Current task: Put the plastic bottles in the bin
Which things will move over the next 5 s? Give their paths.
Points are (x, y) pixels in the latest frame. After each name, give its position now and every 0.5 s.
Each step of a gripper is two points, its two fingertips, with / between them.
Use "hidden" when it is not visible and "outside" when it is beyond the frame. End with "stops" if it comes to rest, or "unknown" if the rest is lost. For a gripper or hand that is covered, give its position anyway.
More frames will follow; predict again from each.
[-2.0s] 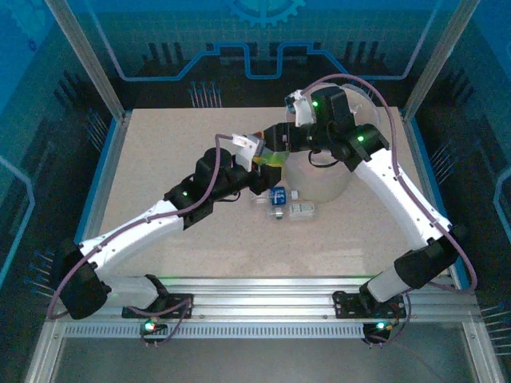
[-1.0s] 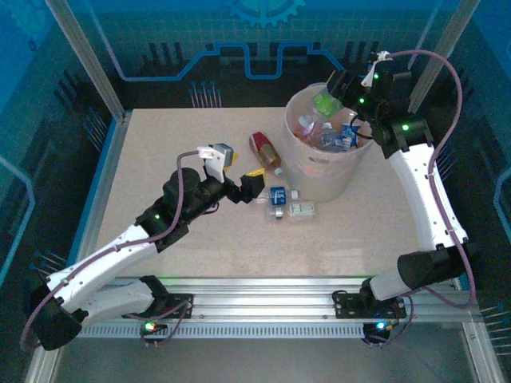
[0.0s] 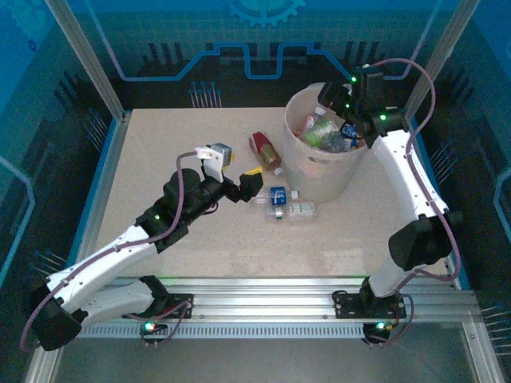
red and gold label bottle: (266, 153) (266, 153) (266, 153) (266, 153) (266, 153) (266, 153) (266, 153) (264, 154) (256, 154) (244, 148) (242, 152)
robot's left gripper: (234, 156)/(261, 168) (233, 156)/(260, 168) (231, 156)/(259, 167) (226, 160)/(255, 166) (216, 151)/(243, 144) (240, 151)/(265, 142) (248, 157)/(271, 147) (251, 161)/(271, 153) (249, 162)/(264, 155) (236, 153)/(251, 146) (237, 155)/(250, 152)
robot's right gripper: (326, 93)/(348, 105) (337, 103)/(361, 113) (337, 117)/(351, 120) (338, 113)/(360, 116) (337, 107)/(371, 111) (344, 126)/(378, 131) (344, 130)/(377, 135) (341, 131)/(374, 136) (340, 132)/(373, 137) (332, 137)/(363, 143) (303, 138)/(330, 140)

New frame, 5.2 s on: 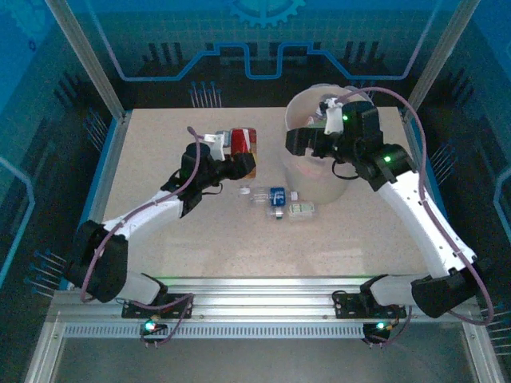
green-label plastic bottle: (323, 136) hidden (319, 156) (320, 156) (319, 156) (318, 155) (315, 152) stops
red and gold label bottle: (244, 157) (254, 161) (259, 162) (267, 160) (271, 158) (295, 135) (338, 119) (343, 130) (335, 143) (335, 147) (336, 148)
white-label clear bottle: (295, 211) (293, 219) (292, 223) stops
translucent white bin: (327, 144) (327, 157) (324, 160) stops
robot's left gripper: (243, 157)/(255, 157) (255, 157)/(265, 163) (261, 161)/(271, 168) (268, 155)/(277, 164) (275, 156)/(283, 165) (270, 152)/(283, 167) (252, 151)/(269, 168) (248, 152)/(266, 168) (246, 151)/(265, 167) (244, 152)/(265, 165) (238, 157)/(262, 166)
robot's right gripper: (288, 138)/(315, 137) (262, 143)/(288, 139) (267, 148)/(293, 142) (265, 150)/(288, 143) (261, 150)/(279, 145) (278, 129)/(294, 124) (331, 105)/(351, 101) (334, 116)/(353, 112) (320, 123)/(349, 113) (316, 119)/(340, 111) (320, 122)/(340, 117)

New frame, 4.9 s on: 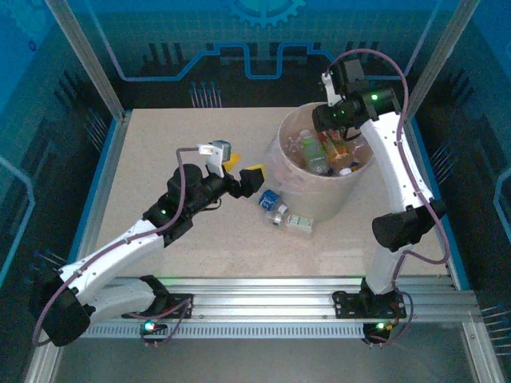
blue-label clear bottle: (266, 197) (266, 197) (266, 197) (266, 197) (266, 197) (267, 196) (263, 186) (246, 151) (236, 112) (271, 91) (298, 101)
robot's left gripper: (239, 156)/(263, 166) (224, 163)/(250, 164) (225, 185)/(250, 176) (238, 198)/(260, 185) (251, 200)/(268, 187) (257, 197)/(269, 186) (253, 190)/(264, 181) (236, 153)/(249, 148) (226, 107)/(242, 109) (273, 81)/(289, 91) (300, 93)/(313, 105)
robot's right gripper: (320, 122)/(339, 118) (315, 117)/(347, 110) (331, 127)/(366, 122) (335, 138)/(370, 134) (333, 138)/(369, 134) (333, 139)/(368, 135) (334, 139)/(369, 134) (334, 136)/(369, 132) (332, 134)/(367, 131) (339, 132)/(374, 131) (345, 133)/(381, 132)

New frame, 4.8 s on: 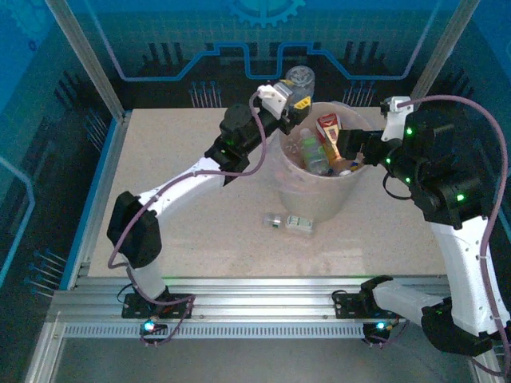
blue-label clear bottle: (297, 95) (300, 109) (303, 115) (305, 114) (306, 114) (307, 116) (308, 117) stops
robot's left gripper: (293, 85)/(308, 97) (301, 97)/(316, 112) (299, 99)/(319, 119) (302, 101)/(317, 115) (304, 93)/(319, 104) (308, 95)/(325, 107) (303, 90)/(328, 106) (295, 76)/(311, 80) (309, 86)/(316, 88) (302, 98)/(309, 100) (294, 95)/(311, 101)

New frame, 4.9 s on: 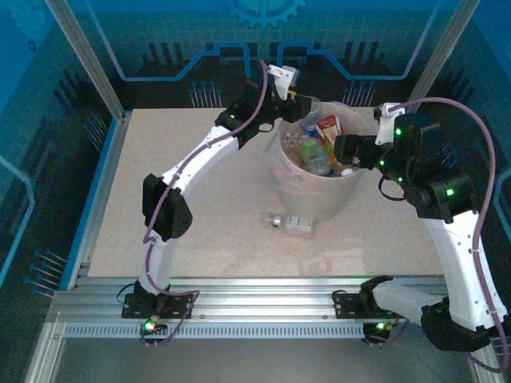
robot's left gripper: (295, 96)/(310, 101) (279, 85)/(306, 93) (250, 166)/(271, 186) (269, 204)/(281, 233) (283, 208)/(292, 236) (289, 207)/(298, 233) (289, 212)/(296, 237) (291, 221)/(296, 243) (297, 220)/(301, 236) (295, 227)/(300, 243) (289, 207)/(296, 225)
robot's right gripper: (341, 140)/(377, 139) (343, 146)/(379, 143) (346, 154)/(383, 152) (347, 155)/(384, 156) (346, 155)/(382, 158) (346, 156)/(382, 158) (346, 158)/(382, 160) (346, 159)/(382, 161) (346, 159)/(382, 161) (347, 159)/(383, 161) (344, 150)/(378, 151)

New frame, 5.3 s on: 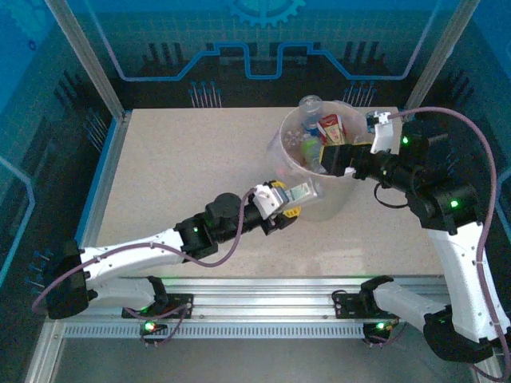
white-label clear bottle: (293, 198) (287, 169) (285, 164) (301, 140) (307, 131) (311, 126) (313, 124) (312, 126) stops
robot's left gripper: (287, 188)/(298, 206) (285, 160)/(299, 176) (284, 153)/(299, 168) (277, 146)/(303, 172) (250, 139)/(282, 155) (249, 142)/(281, 156) (252, 142)/(283, 156) stops
robot's right gripper: (323, 150)/(350, 148) (303, 147)/(322, 144) (287, 154)/(304, 150) (294, 139)/(305, 136) (319, 108)/(337, 104) (309, 110)/(326, 107) (303, 118)/(321, 115) (303, 135)/(332, 129) (307, 131)/(338, 124) (326, 106)/(346, 104) (318, 122)/(331, 120)

